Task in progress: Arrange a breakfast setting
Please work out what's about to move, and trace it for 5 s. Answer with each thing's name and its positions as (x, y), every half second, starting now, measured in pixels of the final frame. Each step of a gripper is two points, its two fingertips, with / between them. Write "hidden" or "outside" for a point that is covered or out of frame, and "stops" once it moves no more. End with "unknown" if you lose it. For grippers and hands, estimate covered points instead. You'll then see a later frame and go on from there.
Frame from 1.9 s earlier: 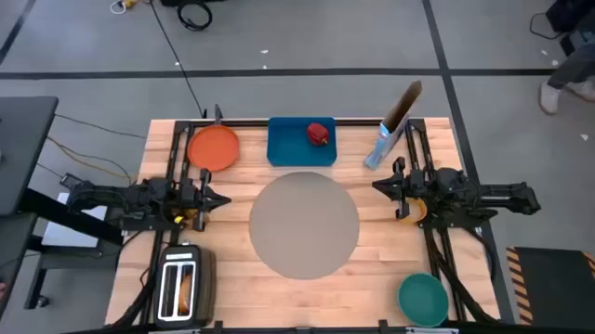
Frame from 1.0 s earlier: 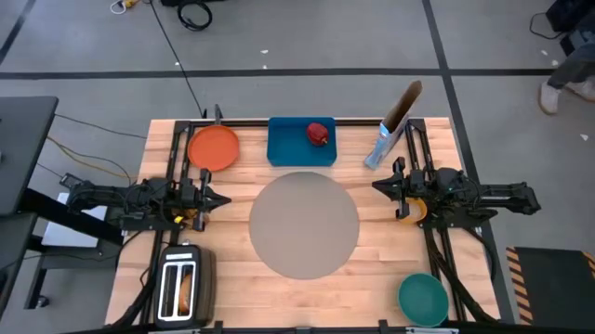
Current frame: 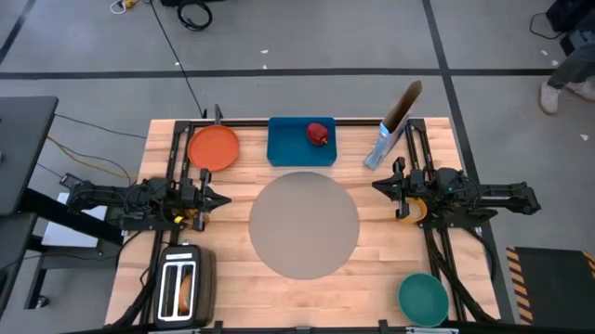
robot's left gripper: (231, 201)/(231, 201) (231, 201)/(231, 201) (229, 197)/(228, 198) (226, 187)/(226, 187) (222, 175)/(222, 182) (196, 196)/(194, 207) (183, 208)/(180, 218) (183, 213)/(180, 221) (184, 218)/(184, 218) (182, 212)/(182, 213) (178, 206)/(178, 207)
robot's right gripper: (372, 185)/(372, 183) (372, 185)/(372, 183) (372, 185)/(372, 183) (373, 184)/(372, 182) (374, 182)/(374, 180) (374, 180)/(374, 173) (374, 175)/(375, 166) stops

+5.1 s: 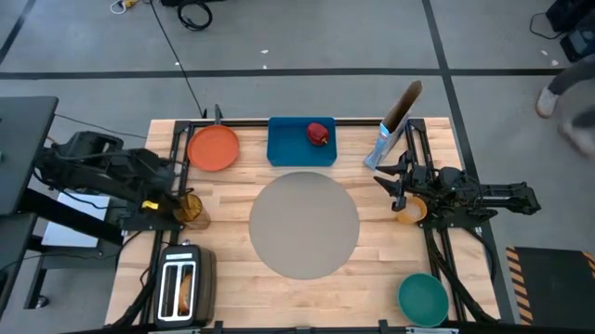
metal spoon: (184, 198) (175, 192) (225, 201) (276, 209) (309, 214) (310, 212) (310, 212) (310, 212) (310, 212) (306, 204) (332, 196)
robot's left gripper: (176, 207)/(176, 208) (167, 196)/(167, 196) (222, 204)/(221, 204) (269, 217)/(268, 218) (286, 225)/(285, 225) (288, 224)/(288, 224) (289, 223)/(288, 223) (289, 223)/(288, 223) (290, 219)/(288, 220) (279, 200)/(274, 207) (268, 175)/(269, 184)
robot's right gripper: (373, 177)/(375, 168) (372, 178)/(374, 169) (371, 180)/(371, 171) (342, 198)/(341, 188) (314, 225)/(311, 213) (305, 223)/(303, 213) (303, 221)/(301, 214) (303, 220)/(303, 218) (303, 219)/(303, 218) (318, 208)/(319, 207) (335, 201)/(336, 201)

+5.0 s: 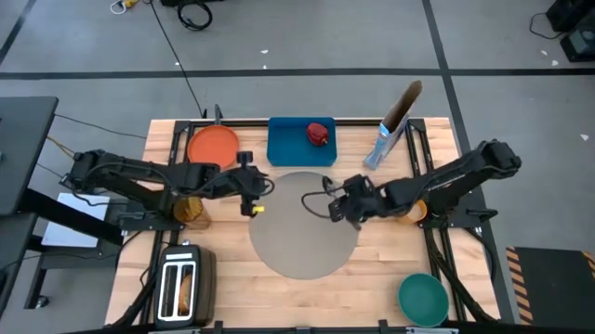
metal spoon: (332, 196) (342, 217) stops
robot's left gripper: (268, 175)/(269, 184) (266, 171)/(268, 179) (268, 170)/(269, 179) (268, 170)/(270, 179) (268, 170)/(270, 179) (269, 170)/(270, 179) (269, 170)/(270, 179) (269, 170)/(271, 179) (278, 185)/(278, 195) (285, 205)/(284, 215) (290, 221)/(288, 230)
robot's right gripper: (335, 201)/(336, 201) (345, 218)/(346, 218) (346, 219)/(347, 219) (344, 220)/(348, 220) (345, 226)/(349, 225) (346, 223)/(347, 223) (341, 219)/(342, 220) (339, 218)/(343, 218) (344, 207)/(349, 205) (377, 221)/(383, 217) (401, 214)/(410, 208)

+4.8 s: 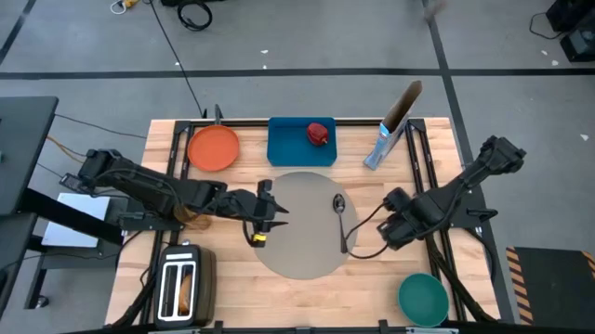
robot's left gripper: (288, 214)/(287, 224) (288, 227)/(287, 236) (286, 225)/(284, 235) (275, 218)/(273, 228) (269, 200)/(268, 210) (257, 195)/(257, 205) (254, 194)/(253, 203) (255, 193)/(254, 203) (258, 195)/(257, 205) stops
robot's right gripper: (396, 220)/(405, 214) (400, 214)/(408, 208) (398, 218)/(403, 214) (394, 214)/(394, 213) (356, 197)/(356, 196) (331, 189)/(331, 188) (329, 191)/(329, 190) (329, 192)/(328, 187) (334, 200)/(333, 192) (364, 250)/(367, 242) (382, 281)/(394, 272)

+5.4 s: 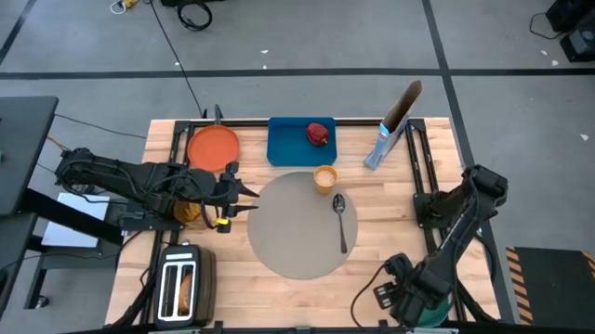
green bowl: (423, 300) (423, 300) (421, 291) (383, 273) (345, 256) (314, 239) (310, 230) (306, 222) stops
robot's left gripper: (260, 197)/(259, 207) (258, 197)/(257, 207) (256, 206)/(254, 216) (256, 200)/(255, 210) (258, 187)/(258, 197) (260, 186)/(260, 196) (261, 182)/(261, 191) stops
robot's right gripper: (394, 294)/(408, 289) (396, 296)/(406, 294) (398, 292)/(398, 292) (369, 277)/(369, 277) (346, 275)/(345, 274) (330, 254)/(330, 254) (322, 234)/(322, 234) (326, 231)/(326, 231) (324, 231)/(323, 230) (324, 231)/(322, 230) (326, 237)/(322, 234)

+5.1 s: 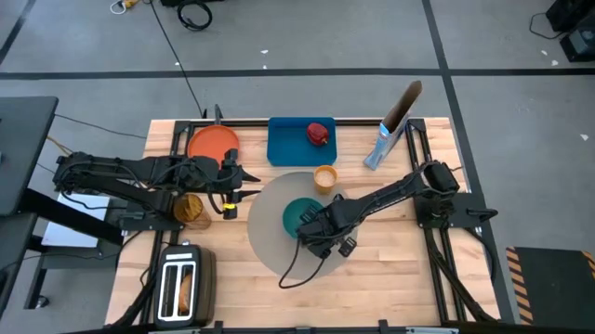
orange plate: (213, 148) (213, 148) (213, 148) (213, 148) (213, 148) (213, 148) (213, 148) (221, 147) (239, 176) (255, 210) (261, 254)
robot's left gripper: (261, 181)/(261, 191) (260, 182)/(260, 191) (251, 208)/(250, 218) (238, 167)/(243, 175) (231, 153)/(237, 157) (230, 156)/(236, 161) (232, 160)/(233, 160) (239, 161)/(239, 161) (248, 182)/(248, 183) (247, 241)/(247, 242) (247, 285)/(247, 286)
robot's right gripper: (326, 238)/(322, 234) (326, 222)/(323, 217) (324, 214)/(323, 210) (313, 212)/(312, 205) (320, 214)/(318, 207) (321, 214)/(319, 207) (323, 215)/(321, 208) (329, 212)/(328, 205) (341, 201)/(340, 193) (351, 208)/(350, 200) (351, 212)/(351, 204)

